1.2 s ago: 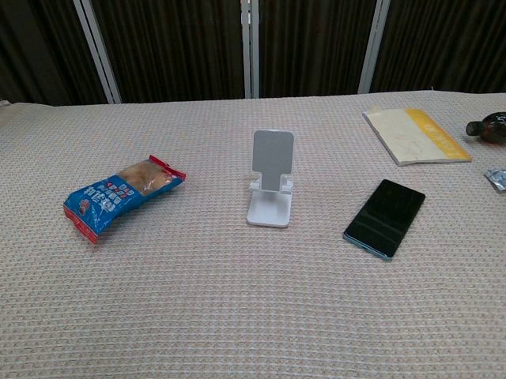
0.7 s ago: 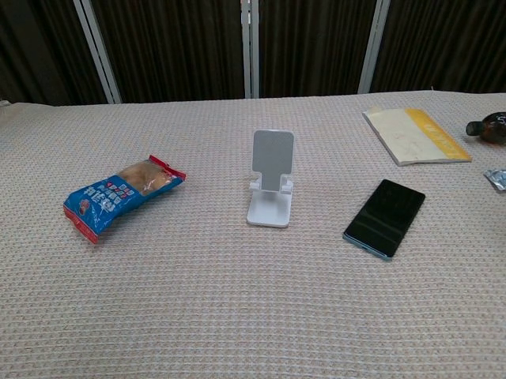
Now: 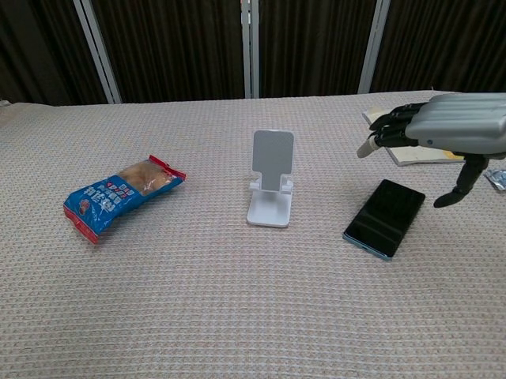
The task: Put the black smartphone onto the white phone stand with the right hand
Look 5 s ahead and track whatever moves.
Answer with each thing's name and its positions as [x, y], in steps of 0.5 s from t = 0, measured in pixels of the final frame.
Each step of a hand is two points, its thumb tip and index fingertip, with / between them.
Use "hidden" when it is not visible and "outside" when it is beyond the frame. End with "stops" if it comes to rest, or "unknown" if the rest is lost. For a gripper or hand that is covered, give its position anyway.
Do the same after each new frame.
black smartphone: [385, 218] [385, 218] [387, 219] [396, 217] [405, 194] [385, 122] [304, 78] [268, 107] [274, 119] [278, 126] [281, 134]
robot hand: [436, 205]/[361, 153] [423, 220]/[352, 181] [423, 231]/[359, 197] [425, 229]/[368, 199] [429, 207]/[375, 176] [409, 137]/[352, 106] [327, 90]/[262, 83] [291, 127]/[230, 126] [296, 142]/[239, 140] [300, 149]/[244, 146] [300, 157]/[246, 152]

